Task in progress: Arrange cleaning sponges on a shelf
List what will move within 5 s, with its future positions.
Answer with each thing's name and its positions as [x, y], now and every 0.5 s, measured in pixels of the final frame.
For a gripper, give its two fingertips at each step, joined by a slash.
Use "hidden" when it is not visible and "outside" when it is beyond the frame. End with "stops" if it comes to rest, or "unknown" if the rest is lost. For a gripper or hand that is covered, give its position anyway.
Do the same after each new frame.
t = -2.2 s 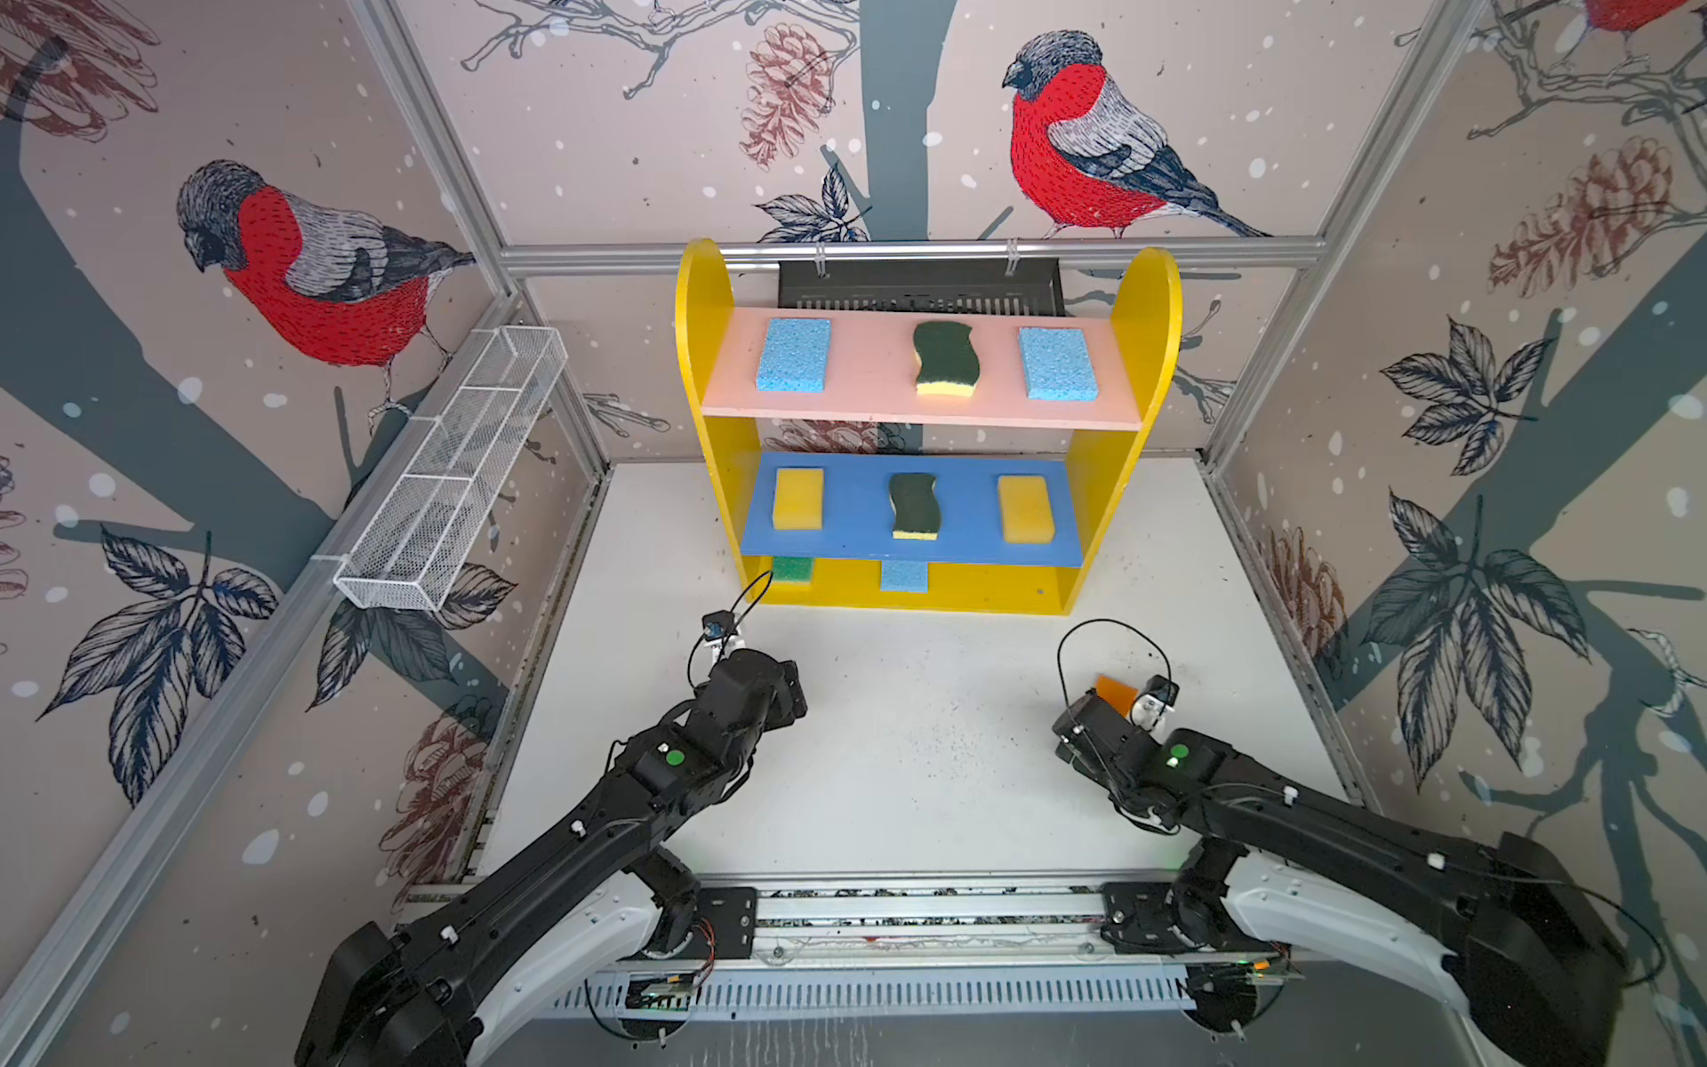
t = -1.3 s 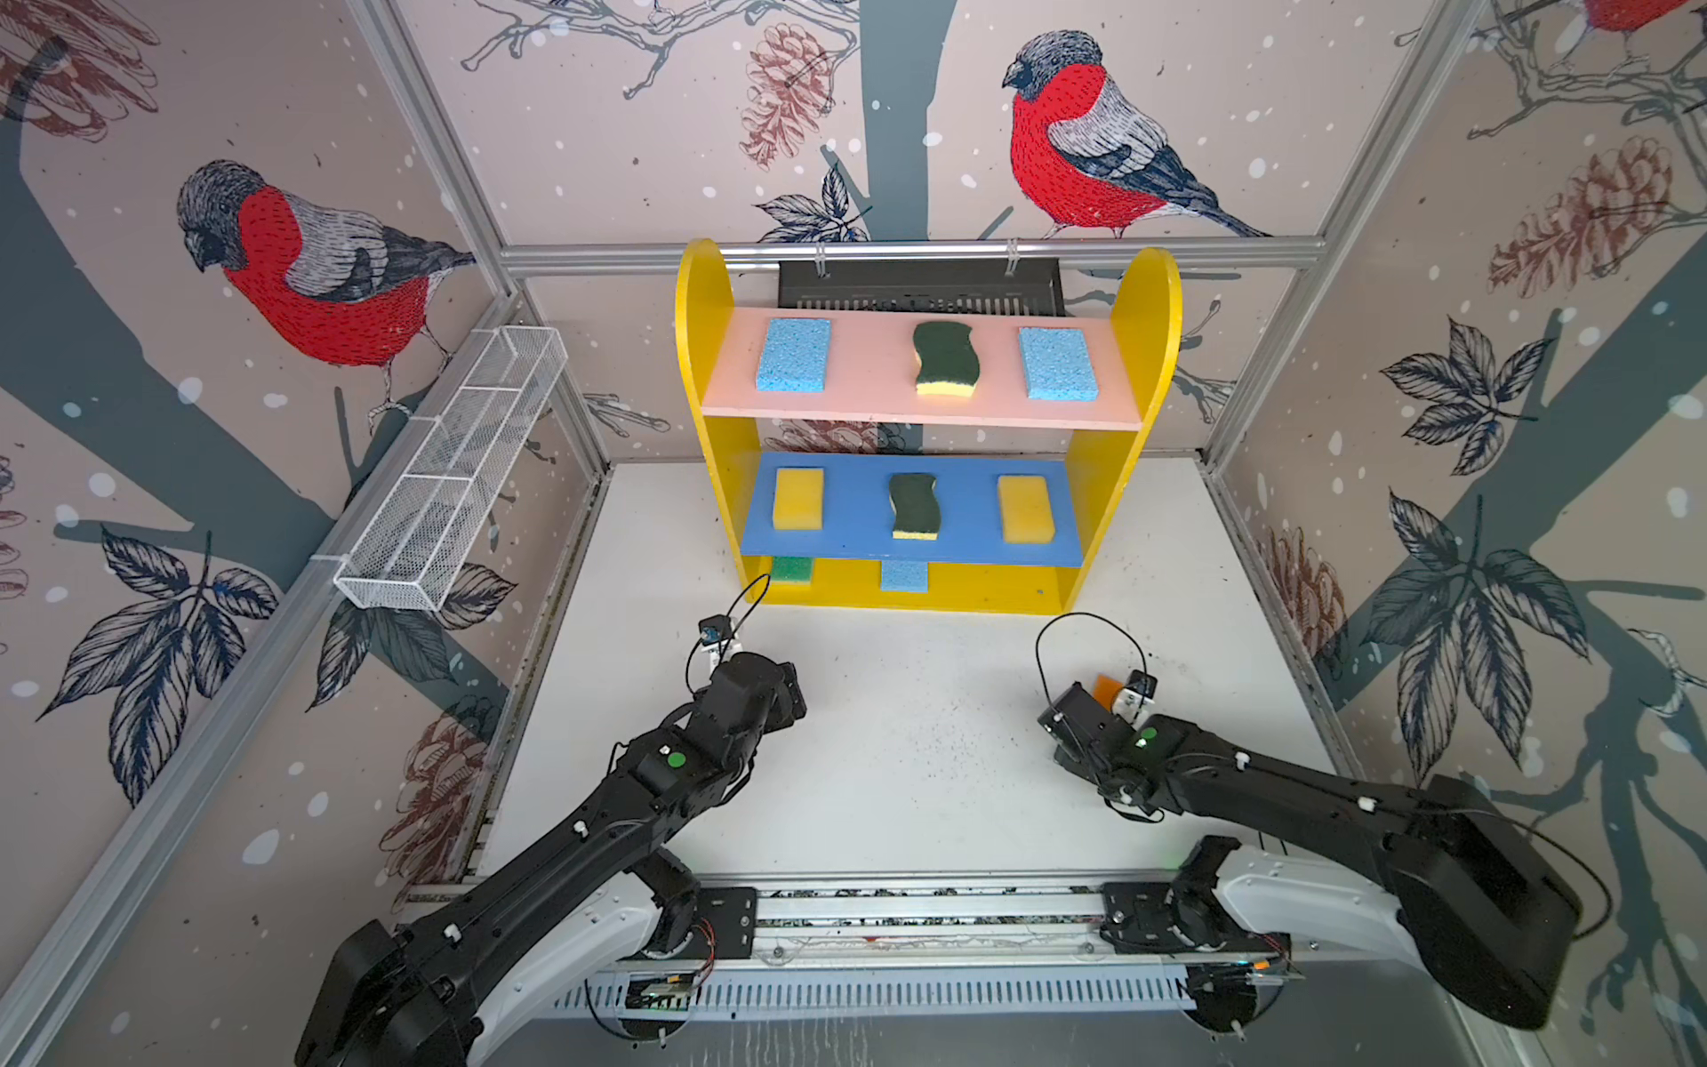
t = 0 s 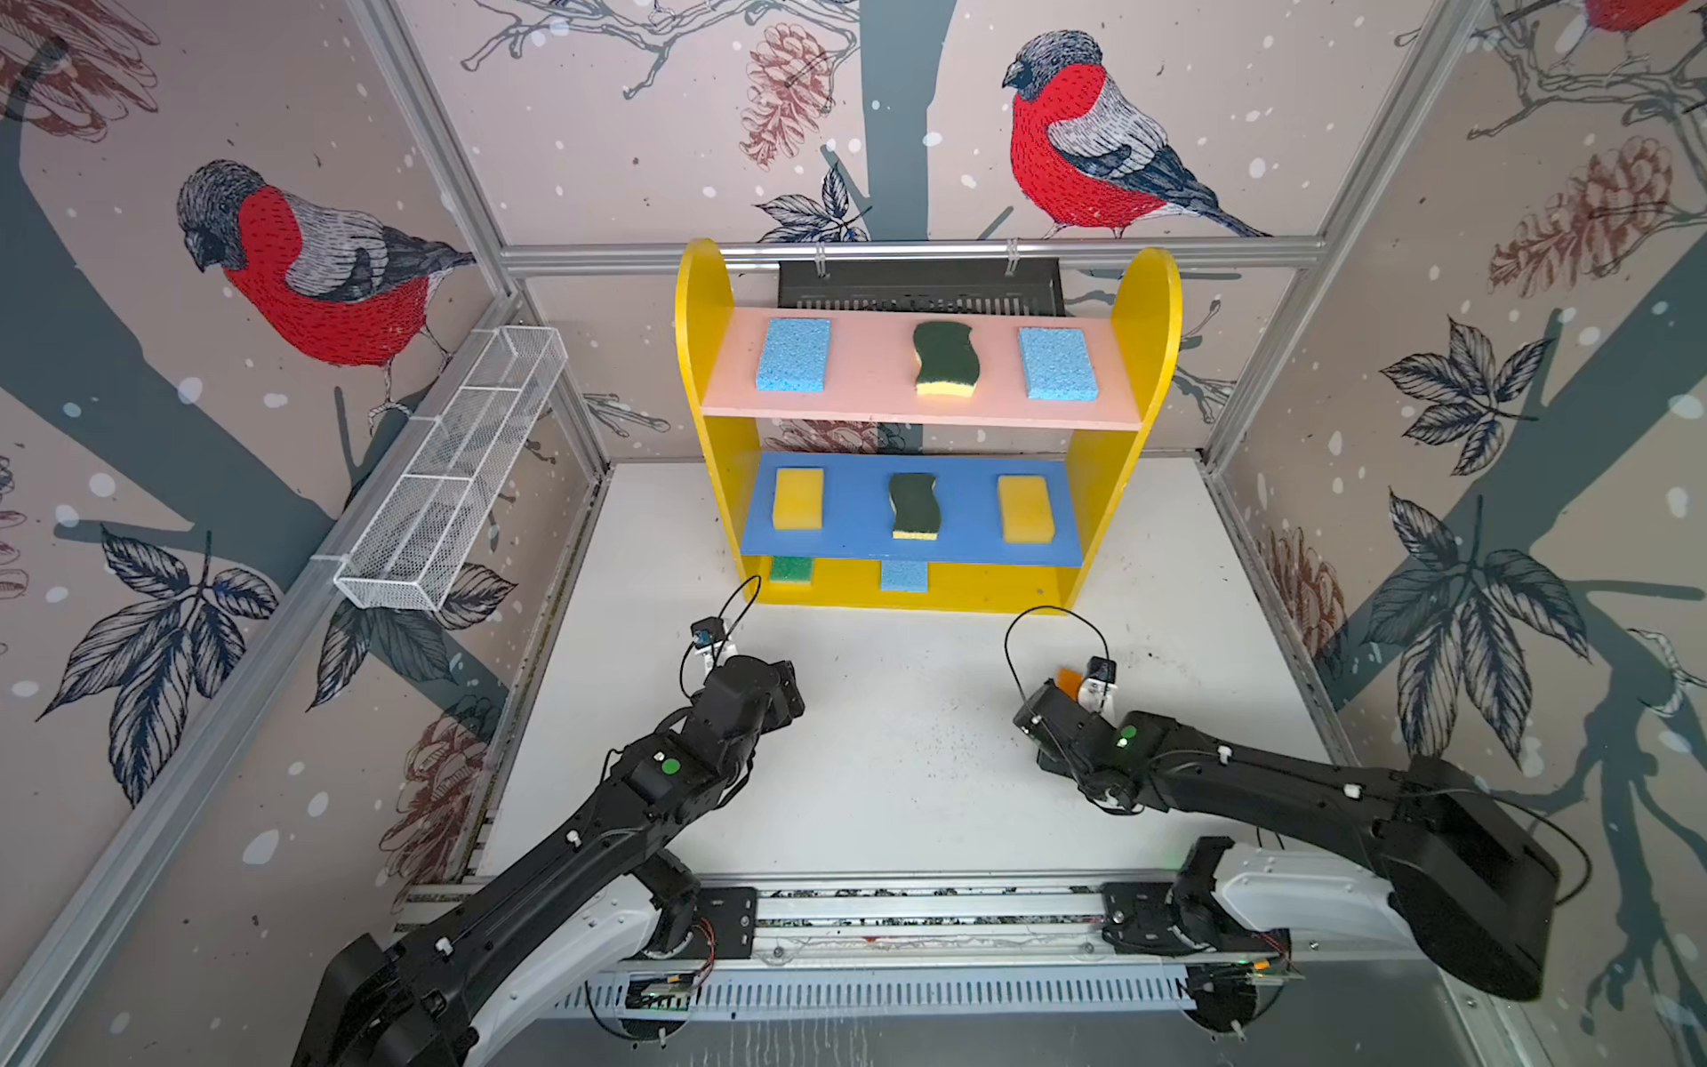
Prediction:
orange sponge: [1072, 686] [1027, 654] [1019, 624] [1004, 607] [1013, 586] hidden hidden hidden hidden hidden hidden
robot's right gripper: [1053, 734]/[1095, 746] [1015, 702]/[1054, 707] [1012, 672]/[1050, 675] [992, 656]/[1029, 654] [1001, 629]/[1037, 629] [996, 622]/[1032, 621] [999, 616]/[1036, 616] [997, 615]/[1032, 615] [999, 603]/[1036, 604] stops

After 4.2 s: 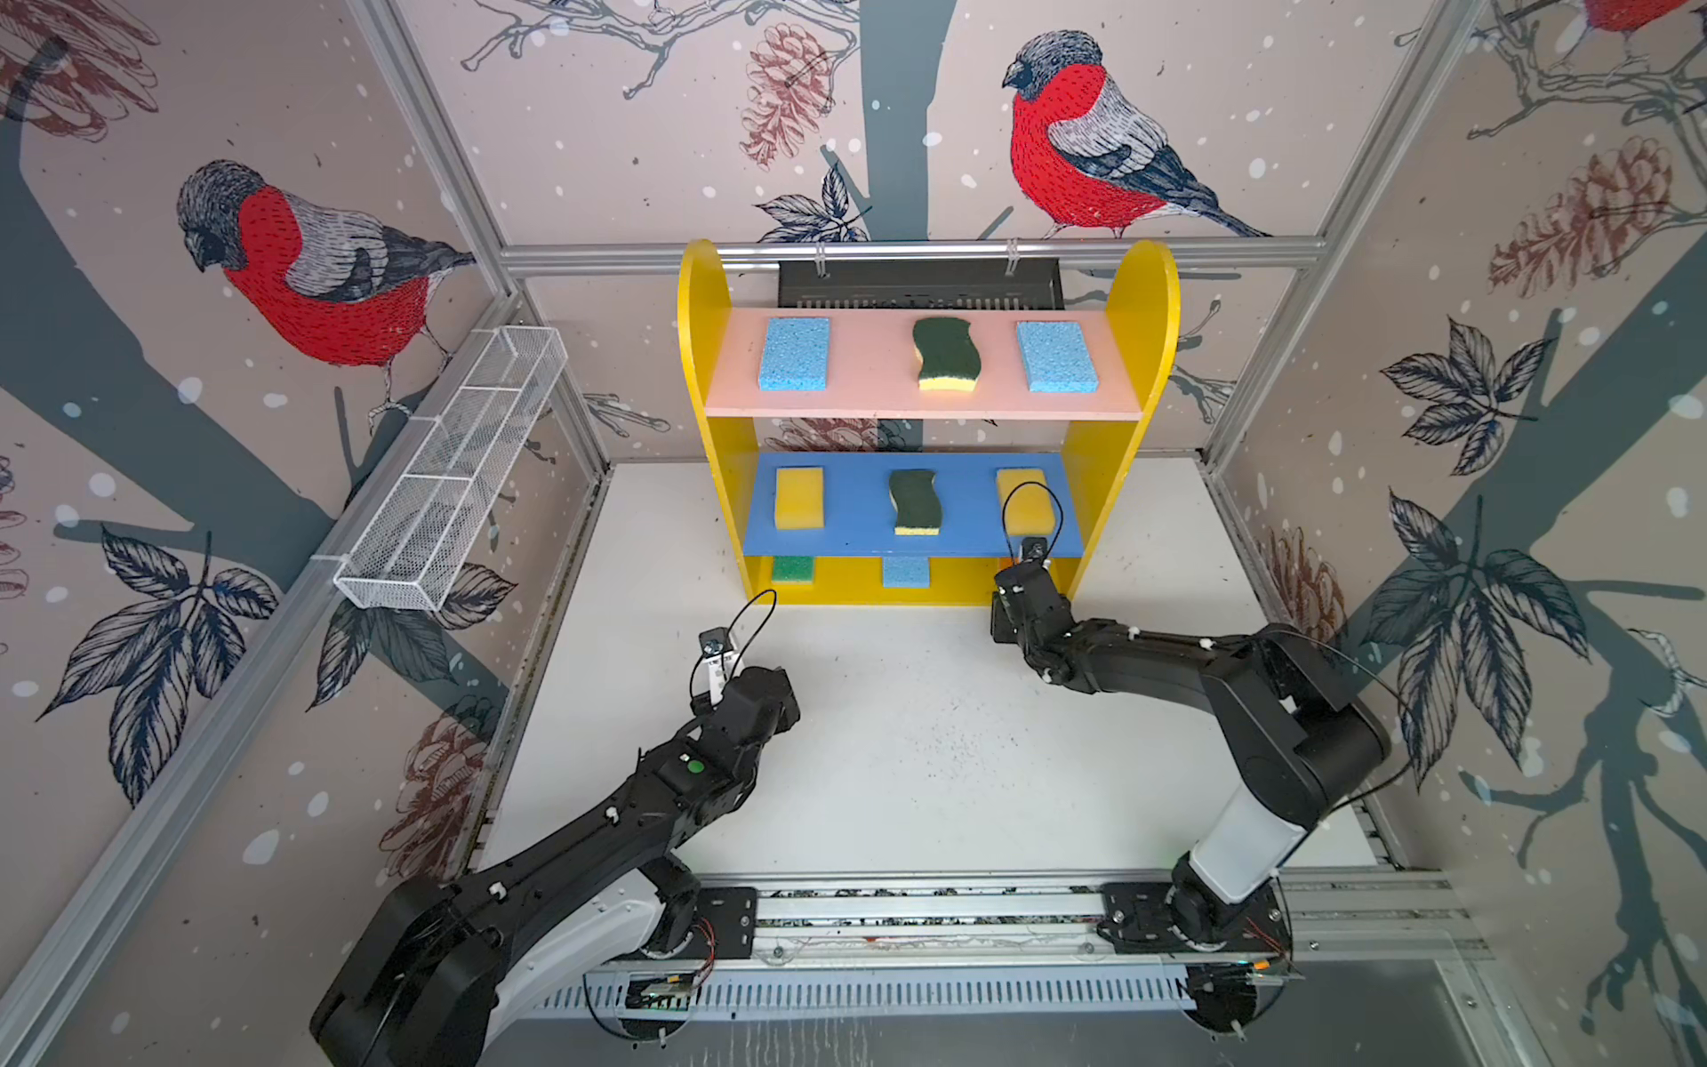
robot's right gripper: [1000, 600]/[1038, 601] [995, 597]/[1035, 598] [992, 588]/[1036, 590] [996, 590]/[1041, 592] [991, 603]/[1039, 603] [1020, 644]/[1047, 649] [1041, 662]/[1042, 663] [1036, 656]/[1037, 656] [1027, 646]/[1028, 646] stops

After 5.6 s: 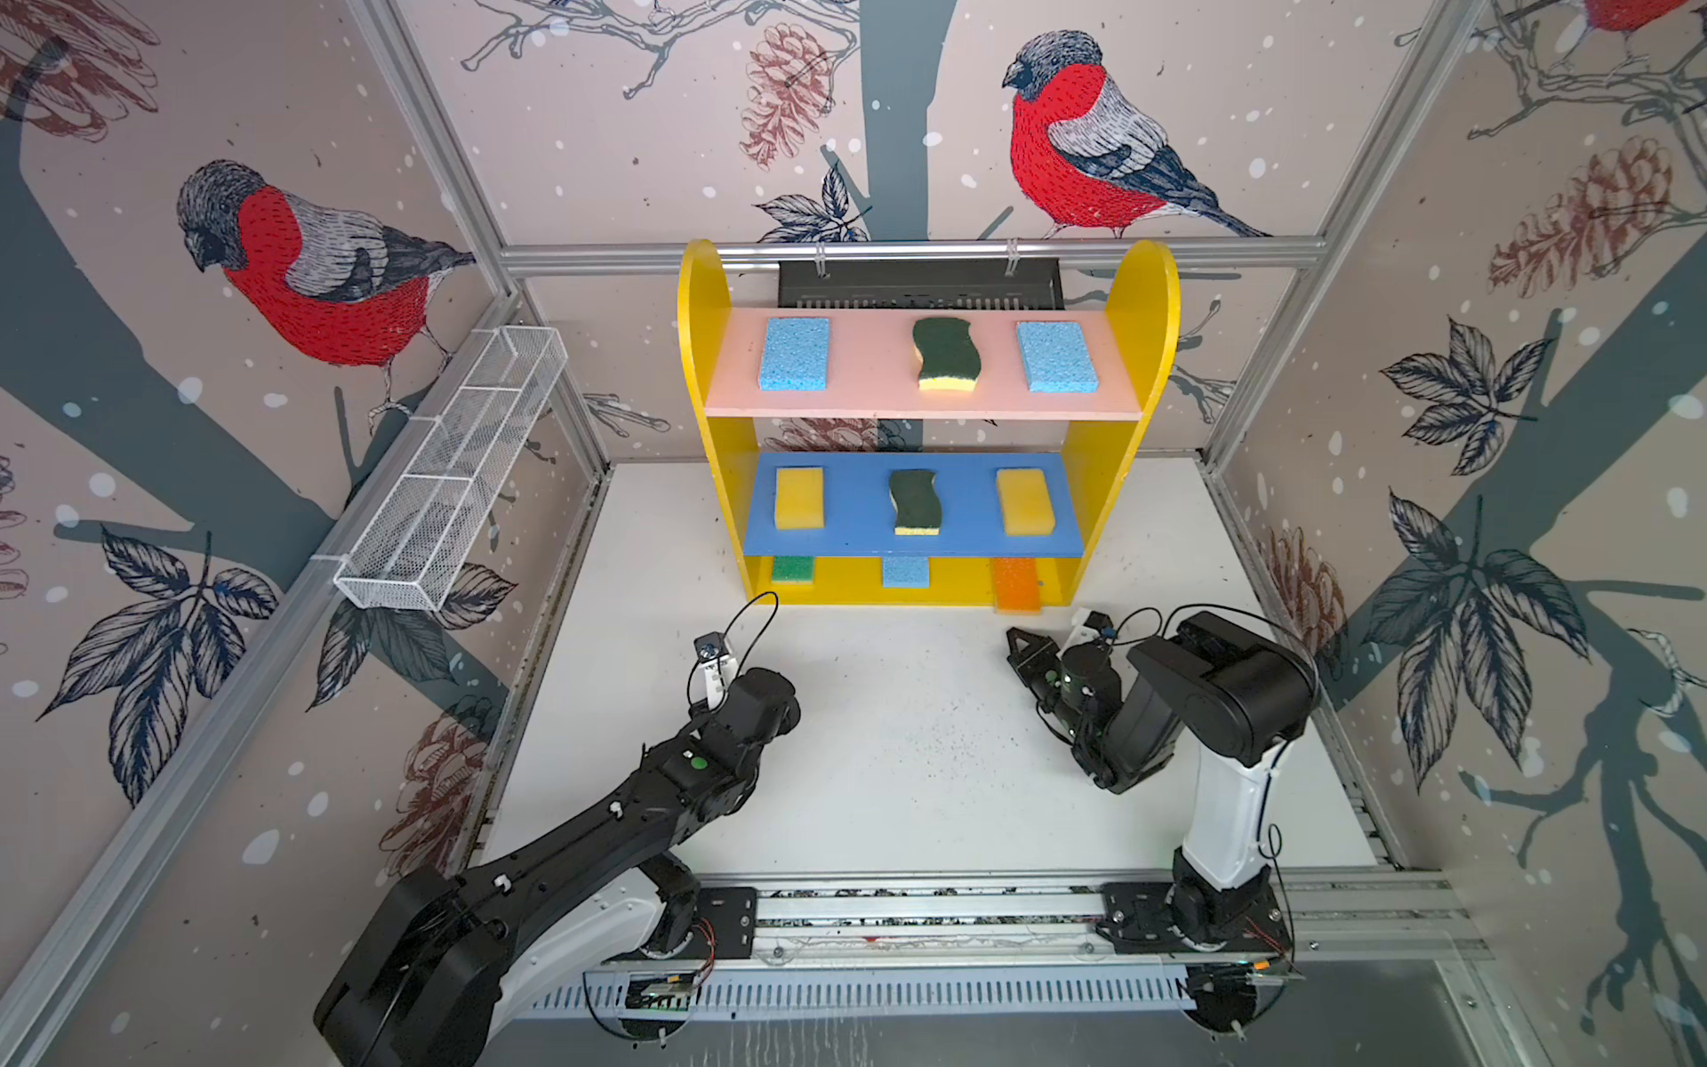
robot's right gripper: [1008, 632]/[1009, 633] [1005, 621]/[1006, 622] [1003, 610]/[1003, 611] [1007, 603]/[1007, 604] [1004, 597]/[1005, 598] [1008, 594]/[1009, 595] [1016, 595]/[1017, 596] [1025, 594]/[1026, 595] [1031, 595]/[1031, 597] [1033, 598]/[1034, 599] [1040, 611]/[1041, 612]

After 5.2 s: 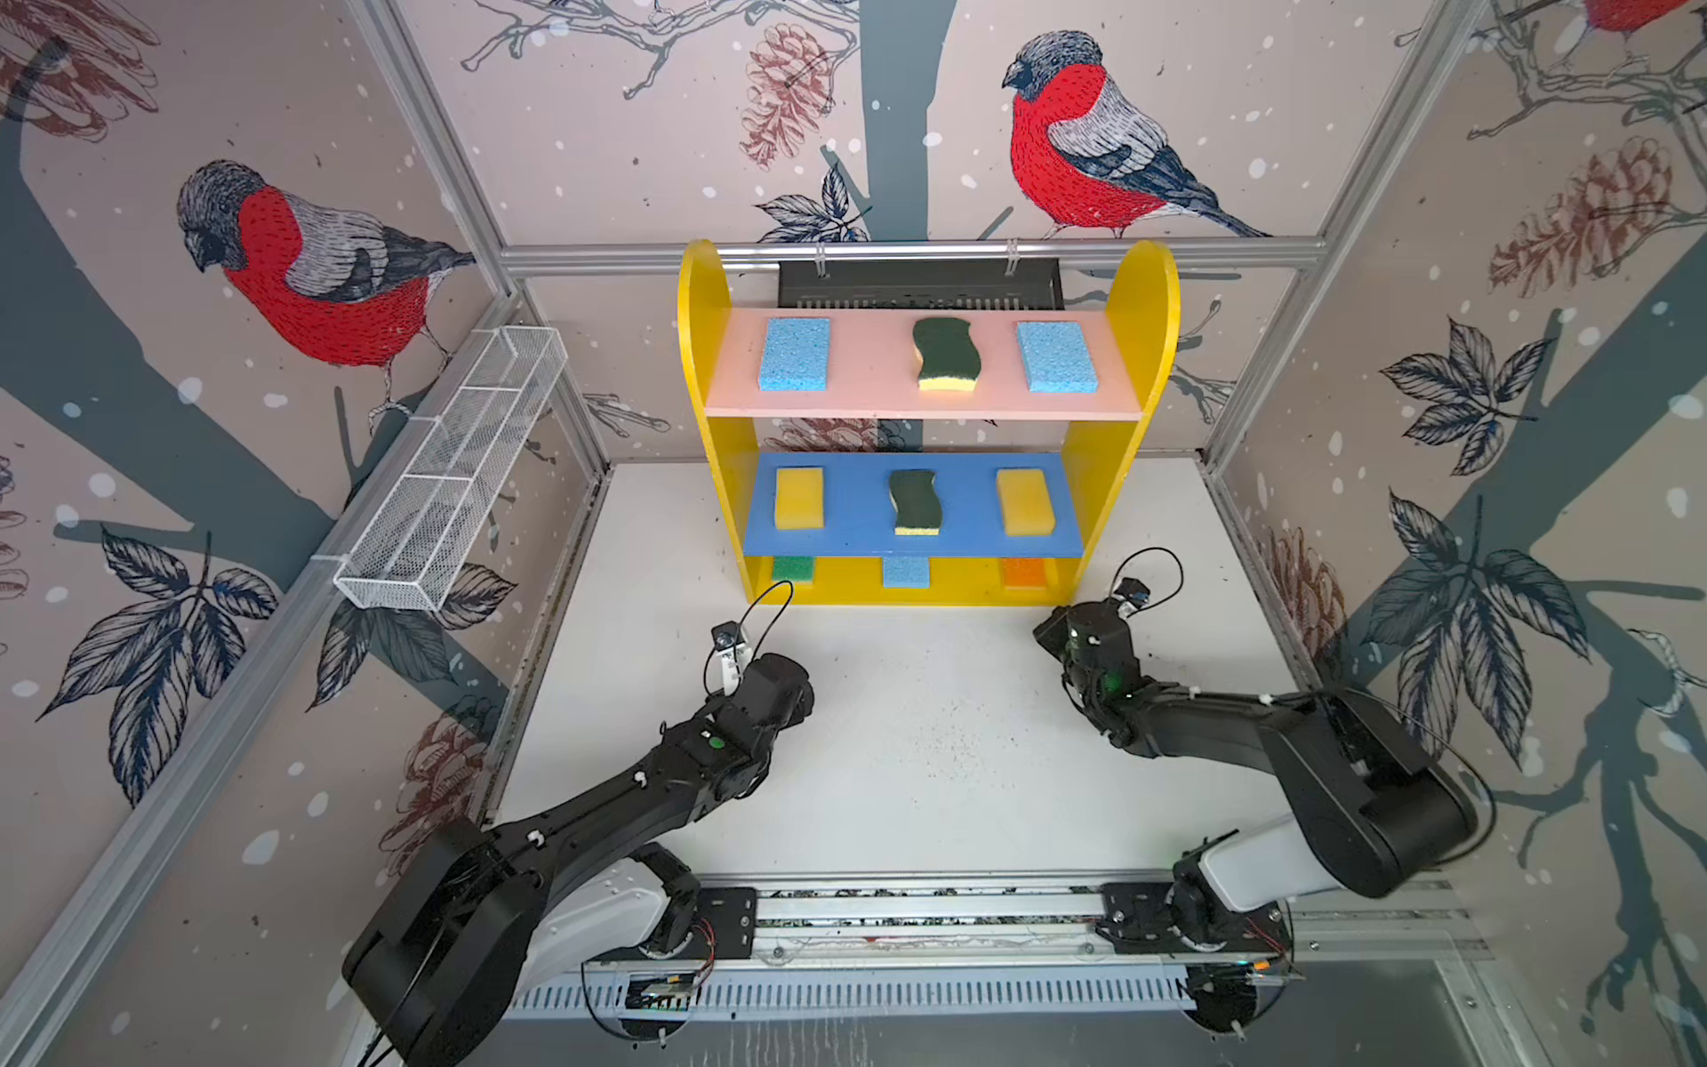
robot's left gripper: [743, 689]/[792, 672] [742, 668]/[794, 653] [724, 644]/[793, 629] [672, 623]/[744, 603] [633, 626]/[703, 604] [620, 616]/[687, 592] [627, 605]/[692, 582] [636, 638]/[702, 622] [639, 604]/[706, 588] stops
robot's right gripper: [1055, 608]/[1057, 610] [1085, 609]/[1099, 617] [1125, 589]/[1186, 625] [1209, 590]/[1266, 637] [1223, 590]/[1275, 639] [1224, 596]/[1280, 643] [1189, 587]/[1250, 624] [1138, 592]/[1206, 611] stops

